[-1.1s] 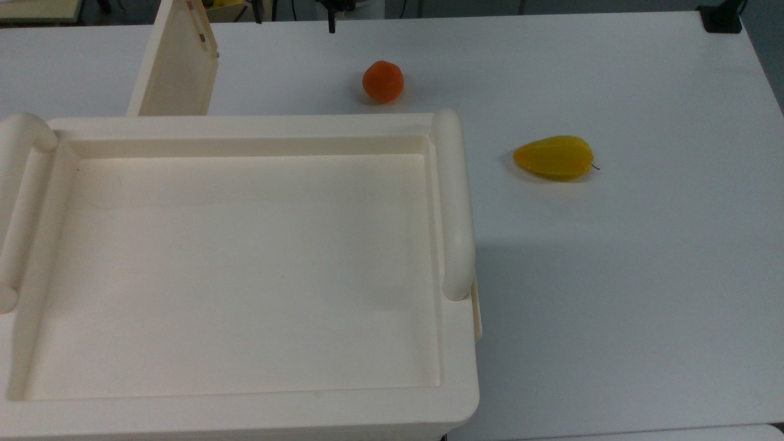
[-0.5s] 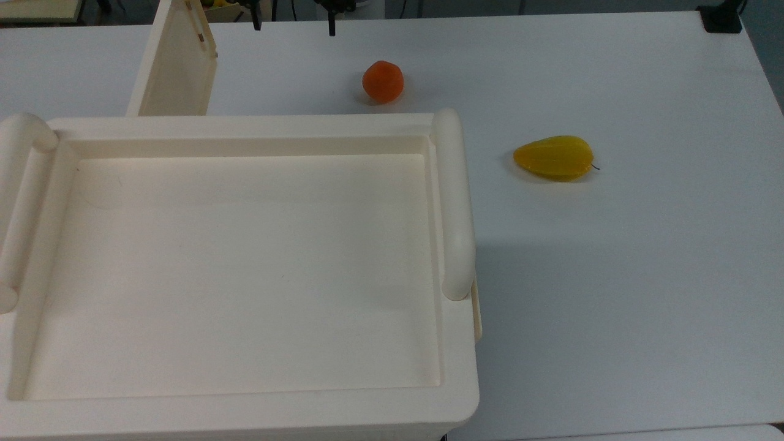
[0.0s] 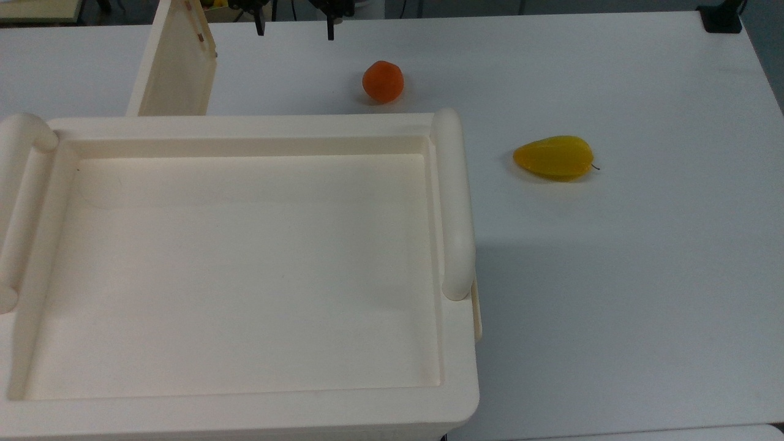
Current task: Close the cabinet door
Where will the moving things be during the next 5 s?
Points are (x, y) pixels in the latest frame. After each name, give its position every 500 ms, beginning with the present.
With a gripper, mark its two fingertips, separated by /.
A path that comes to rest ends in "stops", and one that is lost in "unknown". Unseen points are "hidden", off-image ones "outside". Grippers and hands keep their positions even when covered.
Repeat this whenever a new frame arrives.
cream cabinet door: (175, 81) (175, 81) (175, 81) (174, 81) (173, 81) (173, 81) (188, 83) (212, 87) (255, 103) hidden hidden
black two-finger gripper: (261, 34)/(331, 39) (285, 43)/(309, 44) (294, 44)/(300, 44) outside outside outside outside (212, 27)/(218, 26) (258, 53)/(264, 52) (274, 121)/(281, 121) (279, 146)/(286, 146)

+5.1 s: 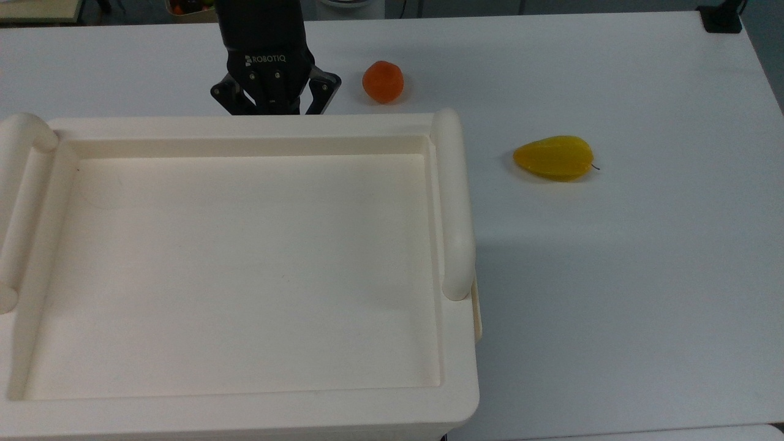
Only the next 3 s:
black two-finger gripper: (279, 147)/(287, 147) (272, 150)/(280, 150) (280, 146)/(287, 146) (295, 113)/(302, 113) (305, 64)/(311, 64) (297, 36)/(320, 36) (278, 32)/(332, 33)

